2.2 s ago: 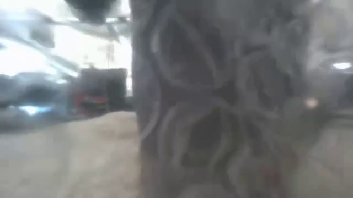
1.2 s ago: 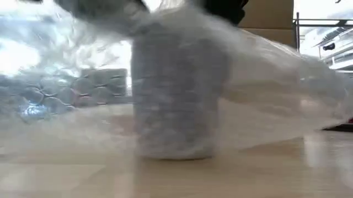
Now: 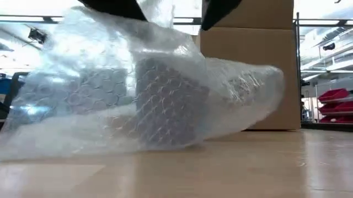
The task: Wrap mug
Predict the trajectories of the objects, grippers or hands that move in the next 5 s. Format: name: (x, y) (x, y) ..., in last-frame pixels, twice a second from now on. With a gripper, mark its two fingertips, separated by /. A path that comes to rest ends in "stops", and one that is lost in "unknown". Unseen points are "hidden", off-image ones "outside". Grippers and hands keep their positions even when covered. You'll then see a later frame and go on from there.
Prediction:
dark mug: (170, 102) (167, 102) (165, 101) (163, 101) stops
clear bubble wrap sheet: (135, 86) (132, 84) (128, 82) (126, 80) (127, 79) (124, 80) (130, 85) (135, 89) (138, 90) (142, 88) (141, 91)
left gripper: (145, 29)/(151, 25) (126, 20)/(131, 17) (106, 12)/(112, 9) (95, 7)/(100, 4) outside outside outside (146, 42)/(154, 38) (144, 42)/(152, 39) (146, 38)/(158, 33) (125, 46)/(133, 41)
right gripper: (202, 29)/(207, 30) (181, 36)/(188, 38) (160, 43)/(169, 45) (142, 37)/(152, 40) (127, 11)/(137, 15) (128, 13)/(139, 18) (151, 10)/(171, 14) (174, 8)/(203, 11) (174, 26)/(192, 29) (178, 48)/(185, 52) (186, 53)/(194, 60)

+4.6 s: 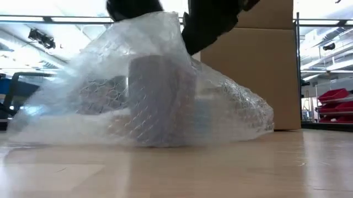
dark mug: (162, 101) (162, 101) (177, 101) (183, 100) (188, 100) (194, 100) (204, 99) (213, 99) (226, 98) (231, 98) (231, 99)
clear bubble wrap sheet: (143, 88) (141, 92) (154, 93) (159, 92) (162, 92) (166, 94) (174, 98) (187, 100) (196, 100) (199, 101) (198, 102)
left gripper: (148, 36)/(160, 31) (119, 48)/(127, 44) (145, 56)/(152, 52) (137, 36)/(142, 32) (144, 28)/(149, 20) (151, 42)/(158, 32) (159, 77)/(166, 67) (172, 97)/(178, 84) (181, 100)/(190, 86) (187, 99)/(197, 86) (184, 89)/(194, 75)
right gripper: (181, 52)/(188, 56) (187, 54)/(196, 61) (207, 57)/(216, 62) (216, 56)/(224, 61) (217, 51)/(226, 55) (220, 53)/(231, 57) (228, 60)/(240, 64) (232, 56)/(245, 60) (235, 54)/(248, 58) (229, 50)/(241, 51) (226, 52)/(238, 51)

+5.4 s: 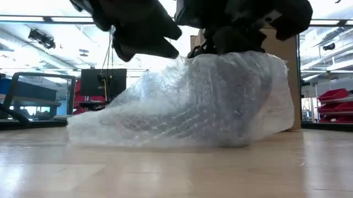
dark mug: (228, 100) (227, 100) (226, 100) (220, 99) (228, 98) (231, 98) (233, 97) (264, 94) (302, 92) (298, 93) (292, 96)
clear bubble wrap sheet: (192, 103) (195, 102) (196, 101) (186, 101) (178, 103) (176, 103) (177, 101) (202, 98) (231, 94) (232, 94) (230, 100)
left gripper: (177, 57)/(181, 35) (174, 59)/(177, 38) (173, 65)/(176, 45) (171, 76)/(180, 57) (171, 74)/(183, 56) (173, 66)/(181, 46) (161, 72)/(167, 55) (135, 106)/(143, 100) (136, 113)/(141, 110) (142, 108)/(148, 102) (158, 92)/(169, 82)
right gripper: (226, 70)/(239, 70) (234, 64)/(246, 64) (243, 55)/(254, 55) (238, 58)/(250, 58) (232, 63)/(245, 63) (232, 60)/(245, 60) (235, 58)/(248, 58) (255, 63)/(269, 63) (277, 64)/(291, 64) (273, 67)/(287, 67) (263, 70)/(277, 70)

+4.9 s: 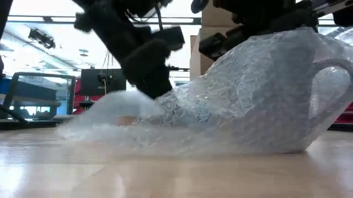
clear bubble wrap sheet: (229, 101) (232, 99) (232, 98) (232, 100) (234, 100) (234, 100) (234, 99) (230, 98) (221, 92) (217, 85) (209, 85)
left gripper: (159, 103)/(172, 92) (151, 48)/(156, 43) (133, 51)/(136, 42) (131, 51)/(132, 40) (101, 81)/(106, 76) (63, 121)/(70, 119) (77, 127)/(89, 124) (101, 104)/(108, 99) (126, 63)/(132, 57) (134, 24)/(143, 20) (144, 7)/(152, 6)
right gripper: (264, 70)/(277, 70) (262, 66)/(276, 66) (244, 50)/(255, 48) (263, 68)/(277, 67) (256, 50)/(270, 49) (251, 32)/(265, 29) (260, 23)/(279, 17) (250, 28)/(265, 24) (242, 26)/(254, 22) (244, 6)/(252, 4) (237, 9)/(242, 10)

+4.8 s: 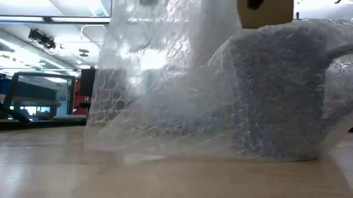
dark mug: (295, 93) (285, 93) stops
clear bubble wrap sheet: (217, 83) (197, 89) (194, 88) (192, 87) (190, 86) (188, 85) (194, 85) (189, 86) (180, 86) (180, 86) (183, 86)
left gripper: (146, 7)/(153, 5) (142, 8)/(151, 7) (141, 9)/(150, 8) (140, 10)/(149, 9) (140, 11)/(148, 9) outside outside outside outside outside outside
right gripper: (250, 9)/(255, 9) (217, 8)/(222, 10) (225, 9)/(233, 10) (233, 10)/(244, 11) (246, 14)/(260, 14) (270, 18)/(281, 17) (286, 9)/(293, 9) (246, 18)/(253, 20) (252, 16)/(268, 17) (257, 13)/(272, 15) (257, 11)/(269, 14)

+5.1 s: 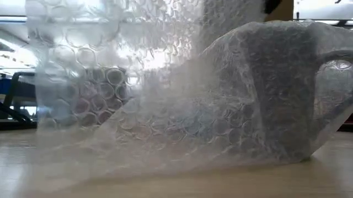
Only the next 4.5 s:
dark mug: (285, 93) (285, 93) (285, 93) (283, 93) (279, 92) stops
clear bubble wrap sheet: (184, 86) (189, 87) (193, 87) (191, 89) (177, 93) (170, 96) (176, 96) (190, 95) (195, 95) (250, 88)
right gripper: (258, 11)/(268, 14) outside outside outside outside (217, 16)/(226, 18) outside outside outside outside

